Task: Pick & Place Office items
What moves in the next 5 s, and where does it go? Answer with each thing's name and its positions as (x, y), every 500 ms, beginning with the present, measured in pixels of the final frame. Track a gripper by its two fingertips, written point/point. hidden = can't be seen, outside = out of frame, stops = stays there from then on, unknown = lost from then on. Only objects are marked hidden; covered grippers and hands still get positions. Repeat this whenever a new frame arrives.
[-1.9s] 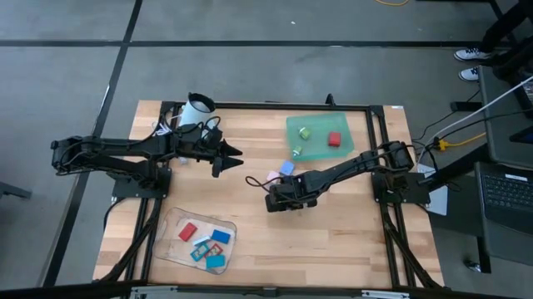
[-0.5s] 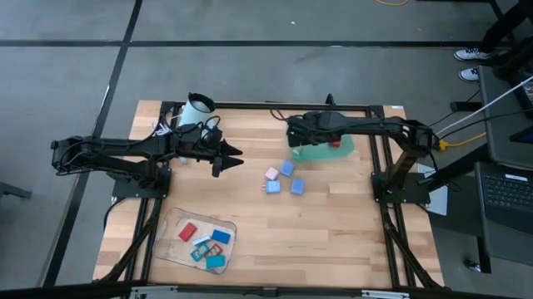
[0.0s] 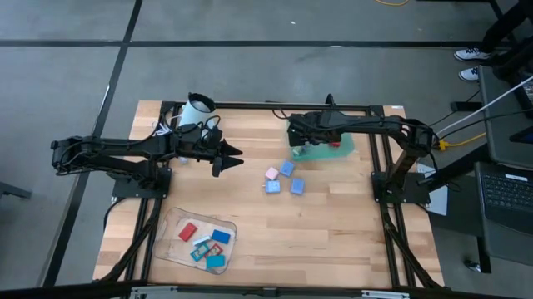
blue charger: (297, 186) (297, 186) (297, 186) (297, 186) (297, 186) (297, 186) (294, 186) hidden hidden hidden (318, 140)
robot's right gripper: (304, 140)/(318, 139) (278, 161)/(291, 160) (284, 190)/(299, 190) (287, 188)/(303, 188) (290, 189)/(307, 191) (295, 190)/(308, 192) (279, 186)/(289, 188) (281, 143)/(291, 144) (305, 120)/(316, 121) (304, 131)/(316, 131) (296, 122)/(311, 121)

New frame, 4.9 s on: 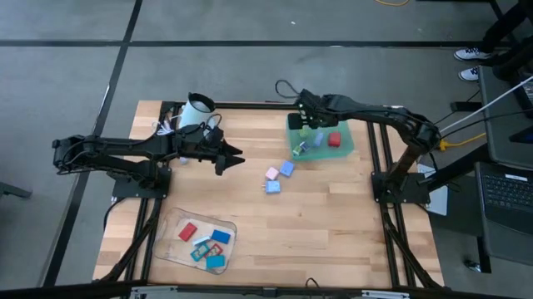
blue charger: (272, 187) (272, 187) (272, 187) (272, 187) (272, 187) (272, 187) hidden hidden hidden hidden (309, 137)
robot's left gripper: (243, 153)/(245, 160) (256, 170)/(258, 180) (270, 185)/(271, 197) (273, 179)/(275, 191) (269, 181)/(269, 192) (272, 183)/(273, 194) (277, 178)/(278, 189) (272, 179)/(273, 193) (270, 186)/(271, 196) (292, 176)/(293, 185) (312, 135)/(314, 143)
robot's right gripper: (298, 125)/(314, 124) (298, 105)/(310, 105) (302, 102)/(314, 99) (301, 101)/(312, 98) (301, 100)/(312, 97) (300, 100)/(312, 97) (300, 100)/(312, 97) (300, 101)/(311, 98) (300, 101)/(311, 98) (297, 80)/(305, 76) (350, 72)/(359, 66)

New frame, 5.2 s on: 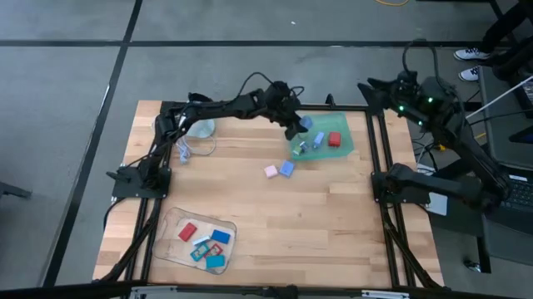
blue charger: (306, 123) (306, 123) (310, 129) (313, 134) (316, 139) stops
pink charger: (271, 171) (271, 171) hidden hidden hidden hidden hidden hidden hidden (301, 141) (300, 140)
robot's left gripper: (305, 124)/(308, 131) (306, 125)/(309, 130) (309, 116)/(313, 126) (278, 136)/(281, 150) (271, 158)/(275, 172) (268, 162)/(274, 174) (267, 168)/(273, 178) (289, 157)/(294, 162) (302, 131)/(306, 134) stops

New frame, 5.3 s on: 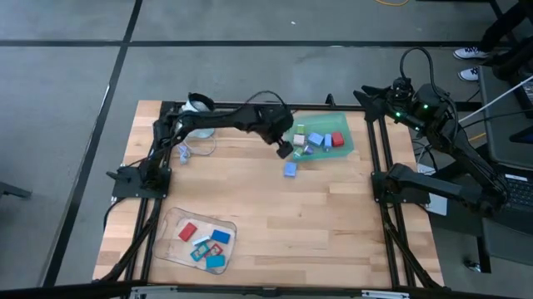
blue charger: (290, 169) (290, 169) (290, 169) (289, 170) (289, 170) (287, 177) (285, 185) (290, 164) (301, 139) (311, 123) (315, 137)
robot's left gripper: (280, 137)/(289, 149) (273, 157)/(288, 163) (279, 163)/(294, 167) (282, 172)/(298, 174) (280, 173)/(293, 175) (281, 177)/(290, 179) (276, 190)/(285, 193) (289, 170)/(298, 173) (295, 128)/(303, 129) (308, 126)/(315, 126) (312, 131)/(321, 131)
robot's right gripper: (354, 92)/(362, 88) (347, 98)/(354, 92) (345, 102)/(351, 96) (344, 105)/(348, 99) (335, 106)/(339, 99) (333, 104)/(335, 97) stops

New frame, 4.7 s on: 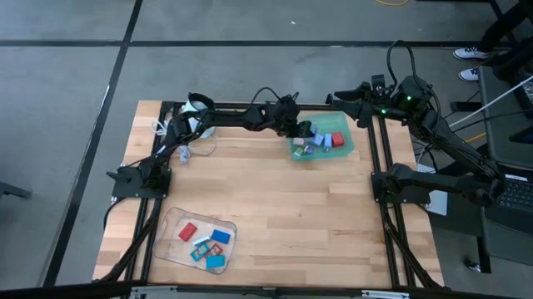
blue charger: (311, 130) (317, 142) (320, 147) stops
robot's left gripper: (307, 136)/(314, 136) (322, 123)/(328, 122) (304, 81)/(305, 91) (219, 90)/(226, 106) (208, 122)/(212, 135) (208, 149)/(207, 155) (210, 157)/(210, 159) (206, 149)/(210, 155) (213, 185)/(210, 194) stops
robot's right gripper: (333, 102)/(334, 94) (332, 102)/(334, 94) (350, 102)/(341, 91) (377, 114)/(370, 99) (377, 125)/(373, 116) (361, 133)/(355, 128) (360, 130)/(352, 130) (350, 149)/(360, 149) (345, 138)/(354, 132) (344, 143)/(352, 136) (340, 146)/(348, 137)

